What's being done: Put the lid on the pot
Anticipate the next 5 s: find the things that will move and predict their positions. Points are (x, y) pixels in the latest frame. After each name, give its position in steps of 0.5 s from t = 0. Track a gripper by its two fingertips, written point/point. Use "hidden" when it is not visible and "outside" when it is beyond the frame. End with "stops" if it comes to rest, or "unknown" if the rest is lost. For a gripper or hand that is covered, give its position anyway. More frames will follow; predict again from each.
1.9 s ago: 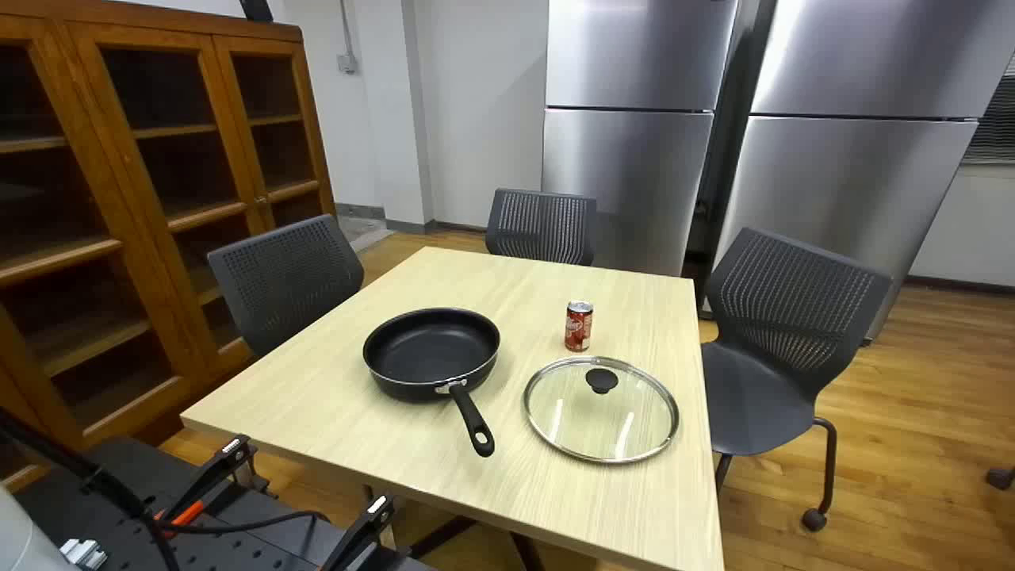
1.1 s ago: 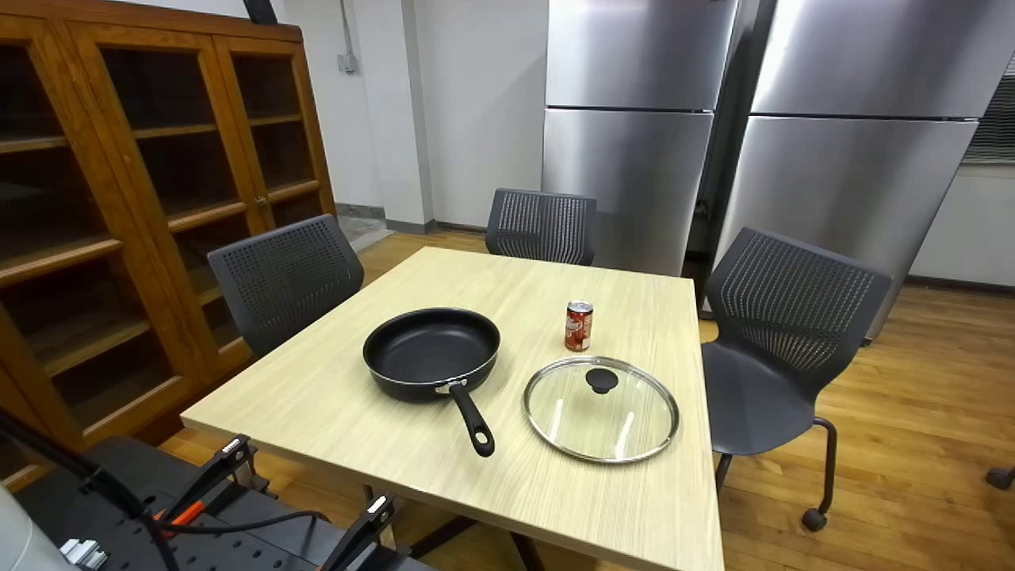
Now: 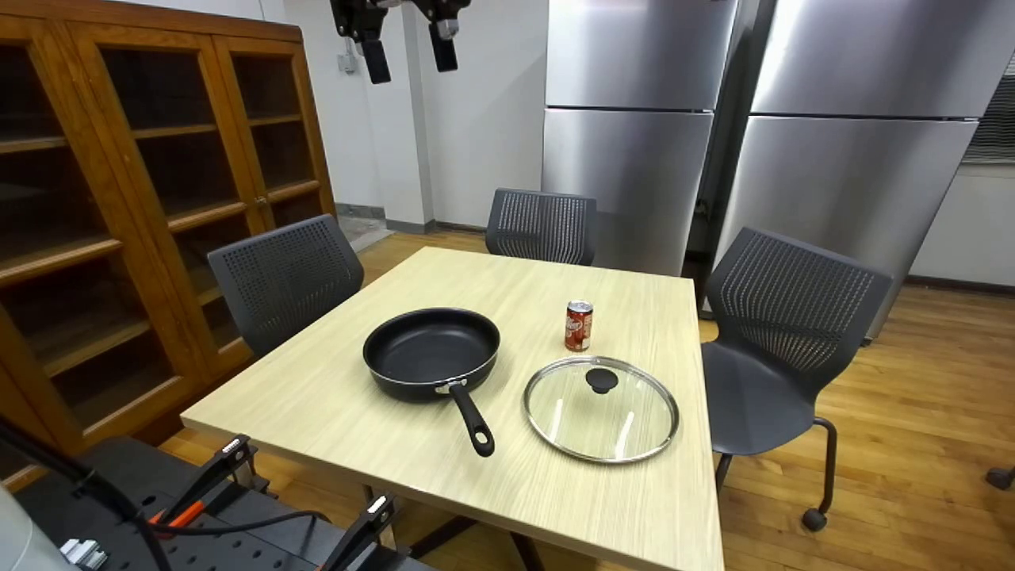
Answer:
gripper: (452, 71)/(387, 83) (504, 132)/(444, 134) (531, 196)/(480, 185) (557, 241)/(516, 225) (564, 264)/(531, 246) (566, 263)/(533, 245) (576, 273)/(547, 251) (591, 295)/(563, 272) (596, 316)/(573, 290) (602, 341)/(585, 315) (606, 361)/(593, 334)

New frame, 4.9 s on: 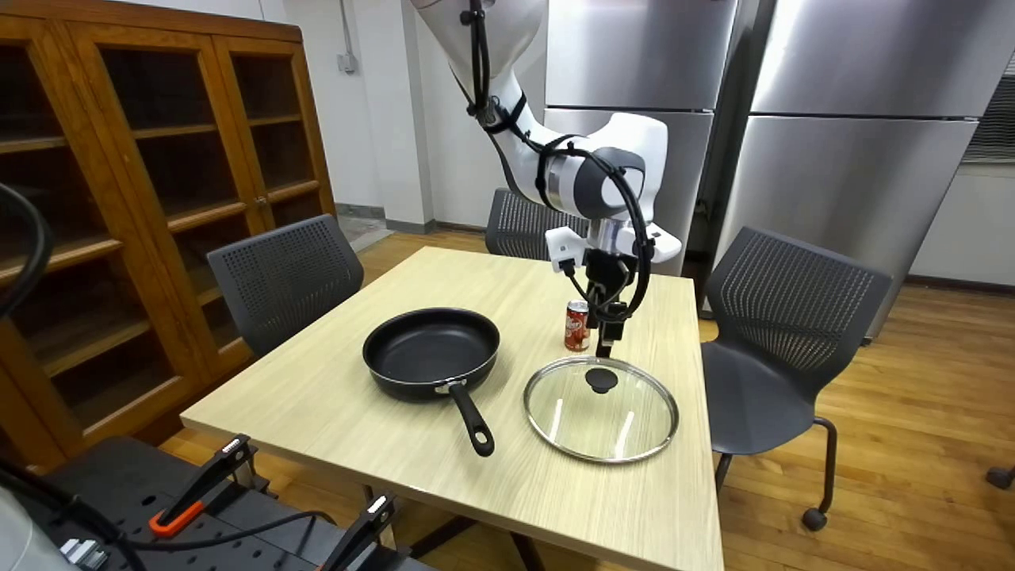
glass lid with black knob: (601, 406) (601, 406) (601, 406) (601, 406) (601, 406) (601, 403) (602, 405) (604, 403) (602, 393) (588, 376) (564, 355)
gripper: (604, 356)/(591, 330) (609, 370)/(599, 344) (609, 380)/(600, 355) (611, 388)/(603, 363) (608, 400)/(600, 375) (607, 398)/(601, 379) (608, 398)/(603, 381) (608, 400)/(603, 383) (609, 387)/(605, 370) (594, 368)/(591, 351) (570, 348)/(567, 331)

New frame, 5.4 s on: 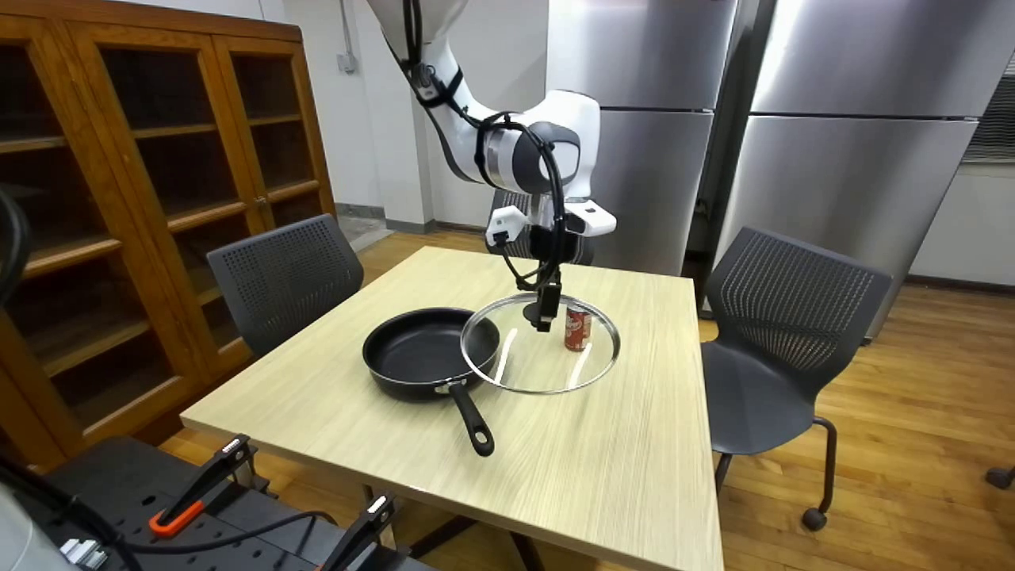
glass lid with black knob: (539, 339) (502, 333) (468, 328) (455, 325) (443, 322) (437, 327) (432, 330) (429, 332) (433, 334) stops
gripper: (546, 333)/(542, 317) (507, 323)/(503, 311) (473, 317)/(467, 306) (458, 308)/(451, 299) (450, 310)/(442, 301) (445, 315)/(437, 308) (434, 320)/(426, 313) (437, 320)/(429, 312) (444, 320)/(435, 313) (447, 321)/(436, 313) (453, 318)/(438, 308)

